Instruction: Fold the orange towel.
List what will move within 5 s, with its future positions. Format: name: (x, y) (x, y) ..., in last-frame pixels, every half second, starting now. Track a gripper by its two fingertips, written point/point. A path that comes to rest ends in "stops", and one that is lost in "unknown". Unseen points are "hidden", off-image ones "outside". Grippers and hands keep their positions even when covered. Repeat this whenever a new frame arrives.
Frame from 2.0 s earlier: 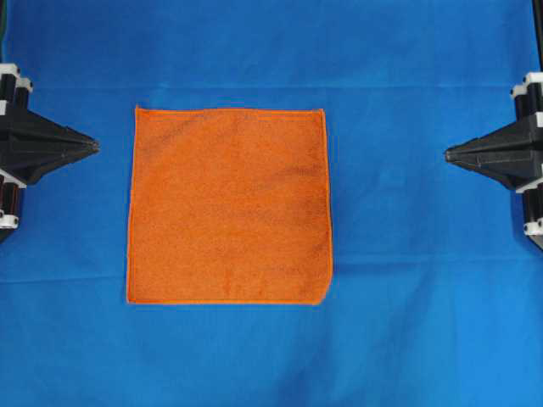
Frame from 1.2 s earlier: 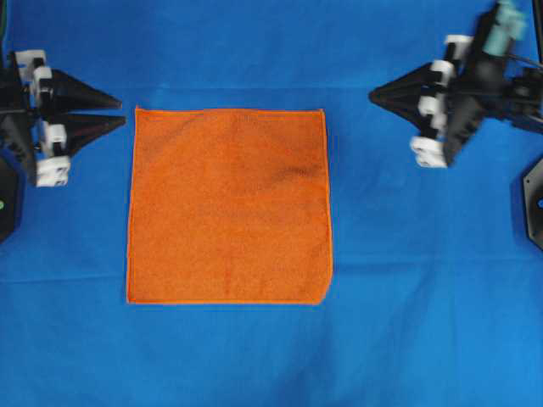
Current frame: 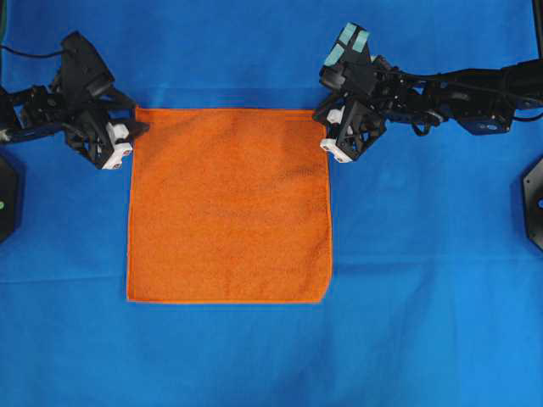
orange towel: (230, 207) (229, 205) (228, 202) (229, 220) (228, 247) (228, 253) stops
robot's left gripper: (136, 105)/(149, 126) (141, 116)/(143, 119) (137, 113)/(139, 116) (143, 174)/(144, 177) (128, 259)/(127, 263) (127, 283)/(126, 287) (129, 278)/(127, 295) (136, 244)/(132, 293) (145, 197)/(147, 245) (137, 189)/(142, 228) (134, 203)/(136, 214)
robot's right gripper: (311, 123)/(321, 105) (313, 120)/(319, 107) (310, 113)/(317, 100) (311, 164)/(315, 149) (326, 257)/(328, 241) (330, 278)/(331, 262) (326, 302)/(327, 260) (320, 287)/(323, 239) (315, 229)/(325, 185) (319, 223)/(331, 182) (318, 220)/(322, 204)

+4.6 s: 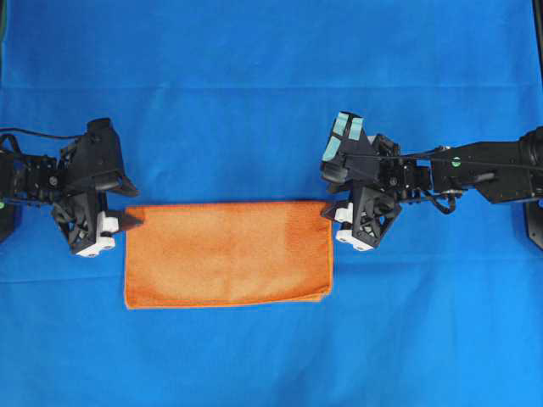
orange towel: (227, 254) (227, 253) (228, 247) (234, 226) (252, 205) (297, 155) (301, 149) (341, 156) (363, 161) (341, 170) (321, 176)
robot's left gripper: (137, 193)/(141, 224) (133, 205)/(134, 213) (139, 205)/(140, 210) (132, 195)/(133, 200) (158, 213)/(157, 219) (247, 244)/(246, 251) (305, 250)/(303, 257) (359, 260)/(357, 266) (392, 267)/(391, 274) (310, 261)/(310, 267) (278, 268)/(278, 273)
robot's right gripper: (319, 224)/(331, 183) (318, 220)/(322, 205) (317, 217)/(321, 202) (327, 204)/(331, 187) (326, 176)/(331, 159) (324, 71)/(332, 56) (307, 36)/(316, 21) (348, 42)/(357, 27) (378, 50)/(388, 35) (313, 66)/(321, 51) (296, 77)/(303, 63)

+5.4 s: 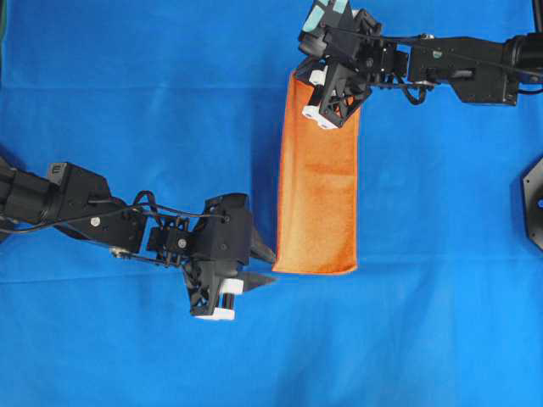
orange towel: (319, 176) (315, 176) (311, 176) (307, 176) (307, 176) (307, 176) (307, 176) (307, 175) (305, 173) (303, 171) (300, 184)
robot's left gripper: (279, 263)/(276, 283) (259, 250)/(254, 291) (205, 234)/(198, 278) (169, 181)/(163, 227) (167, 165)/(163, 211) (234, 94)/(243, 139) (266, 71)/(281, 112) (274, 92)/(276, 95) (276, 85)/(277, 88) (271, 79)/(272, 83) (265, 126)/(266, 130)
robot's right gripper: (292, 81)/(299, 65) (291, 99)/(308, 58) (332, 112)/(350, 65) (371, 181)/(379, 128) (374, 182)/(381, 129) (357, 111)/(379, 69) (344, 114)/(368, 80) (347, 105)/(355, 94) (344, 100)/(352, 88) (342, 87)/(351, 75) (343, 130)/(349, 115)

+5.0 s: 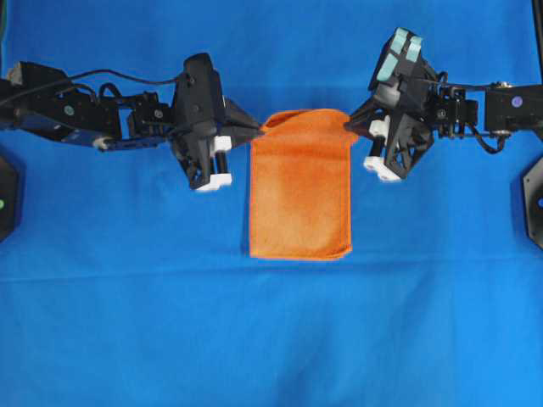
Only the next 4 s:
orange towel: (300, 185) (300, 203) (300, 213) stops
robot's left gripper: (265, 129)/(266, 133) (259, 207)/(259, 211) (255, 232)/(255, 236) (256, 218)/(251, 257) (228, 224)/(220, 266) (137, 190)/(125, 240) (81, 162)/(72, 210) stops
robot's right gripper: (343, 133)/(349, 117) (348, 201)/(351, 185) (343, 228)/(345, 213) (339, 249)/(345, 204) (355, 262)/(357, 215) (421, 220)/(419, 167) (460, 187)/(464, 138) (458, 190)/(461, 142) (458, 190)/(461, 142)

